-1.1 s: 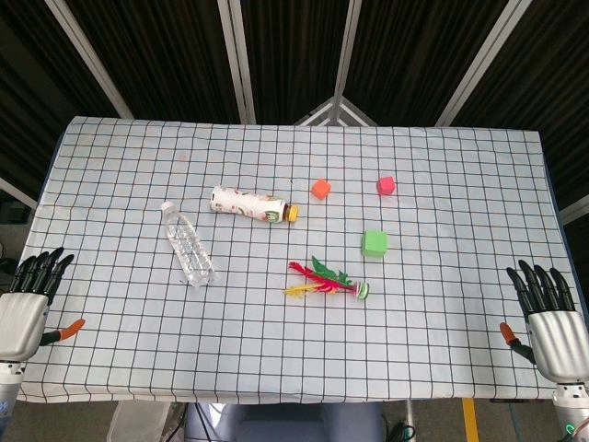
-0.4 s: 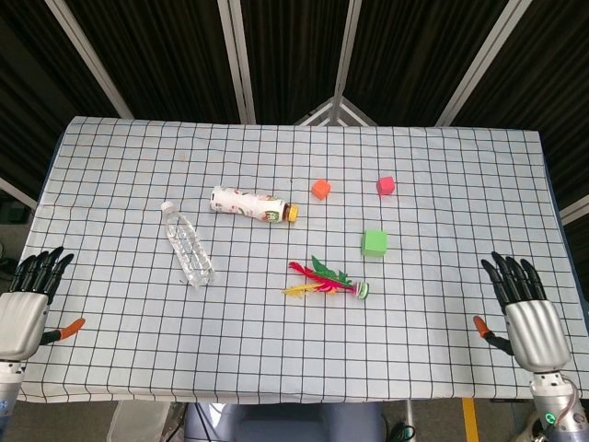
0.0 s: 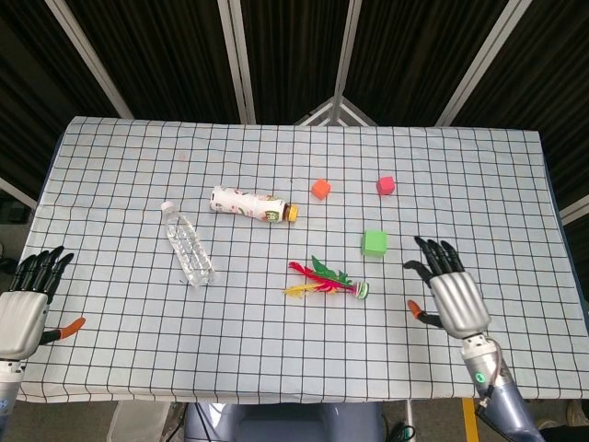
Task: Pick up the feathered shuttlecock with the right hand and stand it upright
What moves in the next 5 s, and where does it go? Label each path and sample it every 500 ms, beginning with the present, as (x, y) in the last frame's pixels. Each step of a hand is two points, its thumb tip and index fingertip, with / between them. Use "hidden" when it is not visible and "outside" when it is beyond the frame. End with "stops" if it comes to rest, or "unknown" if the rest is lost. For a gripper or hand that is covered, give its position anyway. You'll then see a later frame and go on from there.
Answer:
feathered shuttlecock: (329, 282) (329, 282) (329, 282) (329, 282) (329, 282) (329, 281) (328, 282) (327, 279) (346, 269) (390, 262) (402, 264)
right robot hand: (410, 301)/(404, 266) (344, 310)/(340, 288) (317, 300)/(316, 285) (316, 295)/(315, 281) (318, 292)/(318, 282) (323, 289)/(323, 282) (324, 288)/(325, 283) (328, 283)/(329, 279) (353, 274)/(355, 268) (397, 270)/(402, 257) (408, 273)/(414, 258)

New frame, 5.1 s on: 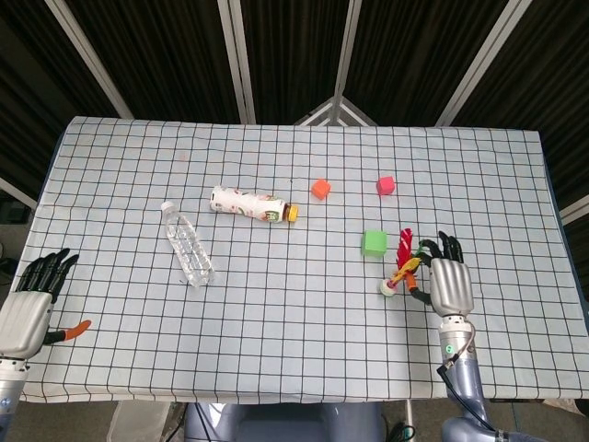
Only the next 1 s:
feathered shuttlecock: (402, 264) (403, 275) (414, 292)
right robot hand: (409, 274)/(415, 259) (410, 278)/(411, 271) (439, 285)/(448, 239)

